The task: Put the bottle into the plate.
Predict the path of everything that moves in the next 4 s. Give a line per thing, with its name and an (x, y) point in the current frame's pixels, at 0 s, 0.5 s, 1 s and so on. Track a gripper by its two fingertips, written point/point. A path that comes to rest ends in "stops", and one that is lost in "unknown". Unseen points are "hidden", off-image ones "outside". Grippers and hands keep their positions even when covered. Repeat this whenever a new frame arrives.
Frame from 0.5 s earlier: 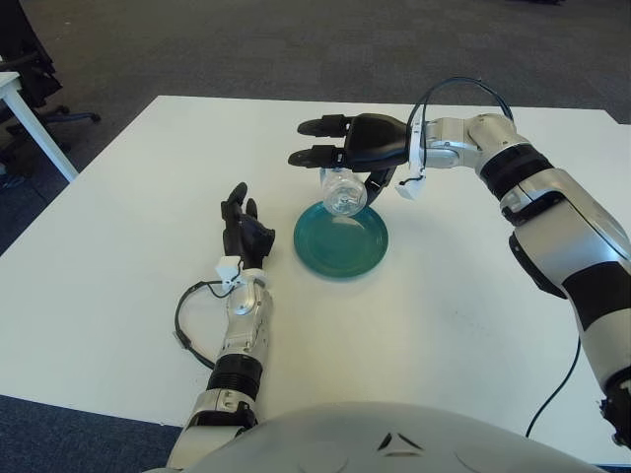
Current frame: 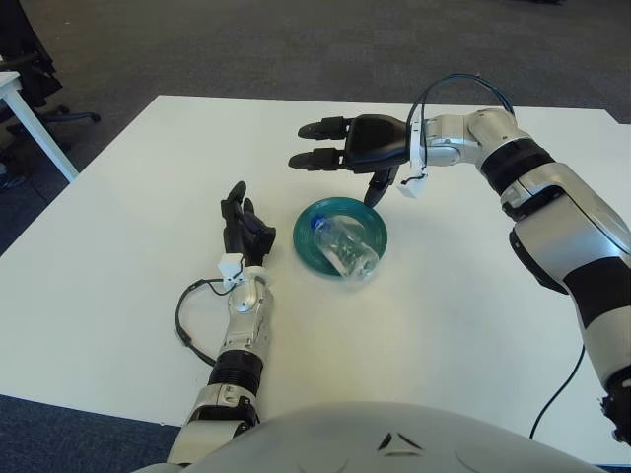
clear plastic bottle with blue cap: (345, 247) (341, 252) (337, 256) stops
left gripper: (247, 199)/(243, 182) (246, 199)/(240, 182) (245, 199)/(238, 181) (246, 199)/(239, 182) (245, 199)/(240, 181) (242, 201)/(238, 182) (226, 215)/(222, 191) (223, 217)/(222, 199) (225, 233)/(232, 198)
right gripper: (368, 206)/(290, 163) (360, 201)/(286, 157) (352, 196)/(283, 152) (351, 193)/(284, 147) (355, 172)/(297, 120) (393, 159)/(370, 114) (384, 158)/(366, 124) (378, 160)/(374, 148) (382, 173)/(380, 162)

